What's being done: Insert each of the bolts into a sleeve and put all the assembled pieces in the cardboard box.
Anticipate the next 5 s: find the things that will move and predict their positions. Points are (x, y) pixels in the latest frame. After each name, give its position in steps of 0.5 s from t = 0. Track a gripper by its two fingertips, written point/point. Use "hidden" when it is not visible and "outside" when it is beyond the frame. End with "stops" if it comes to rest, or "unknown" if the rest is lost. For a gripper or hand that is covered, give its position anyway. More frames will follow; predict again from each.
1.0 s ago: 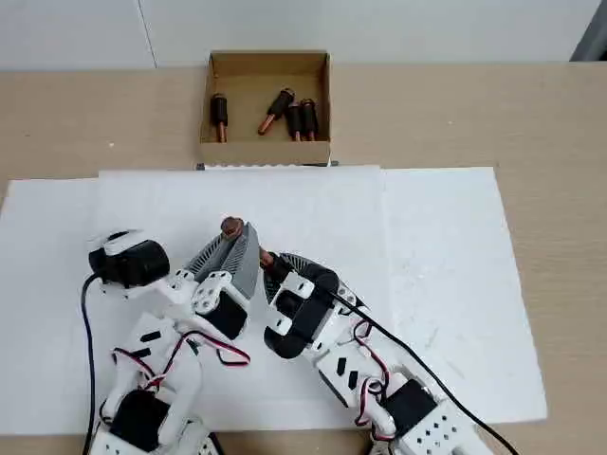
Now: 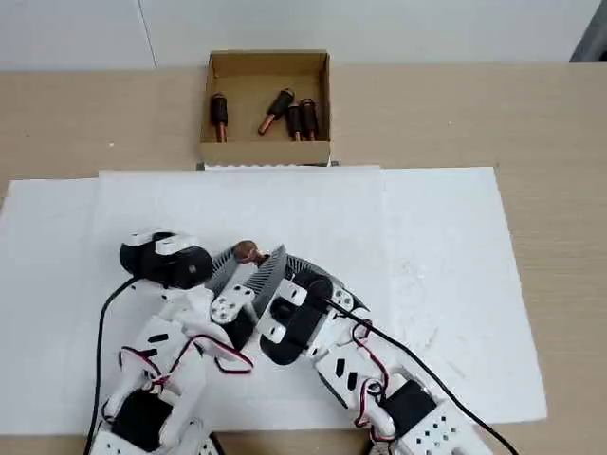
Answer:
copper bolt: (265, 263) (287, 270) (313, 258) (312, 208) (312, 159) (311, 109) (291, 113) (270, 116) (255, 119) (243, 121) (230, 123)
black sleeve: (280, 270) (285, 269) (311, 255) (311, 206) (310, 156) (310, 107) (290, 110) (269, 113) (254, 117) (242, 121) (230, 125)
left gripper: (238, 246)/(283, 246) (229, 231)/(265, 234) (202, 226)/(210, 227) (197, 232)/(204, 234) (191, 239)/(199, 240) (186, 246)/(193, 246) (193, 247)/(201, 248) (201, 249)/(208, 250) stops
right gripper: (267, 271)/(285, 256) (268, 268)/(285, 253) (299, 258)/(317, 243) (299, 209)/(317, 196) (299, 160)/(317, 148) (300, 111)/(318, 101) (281, 114)/(299, 103) (263, 116)/(281, 105) (265, 110)/(283, 98) (282, 97)/(299, 85) (299, 84)/(316, 73)

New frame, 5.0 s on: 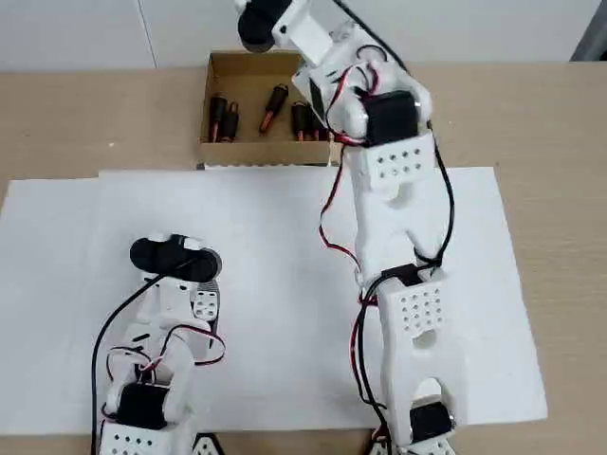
right gripper: (299, 84)/(316, 73) (345, 66)/(359, 53) (392, 94)/(408, 86) (398, 171)/(412, 165) (392, 257)/(404, 252) (388, 275)/(398, 272) (384, 292)/(394, 289) (383, 302)/(392, 299) stops

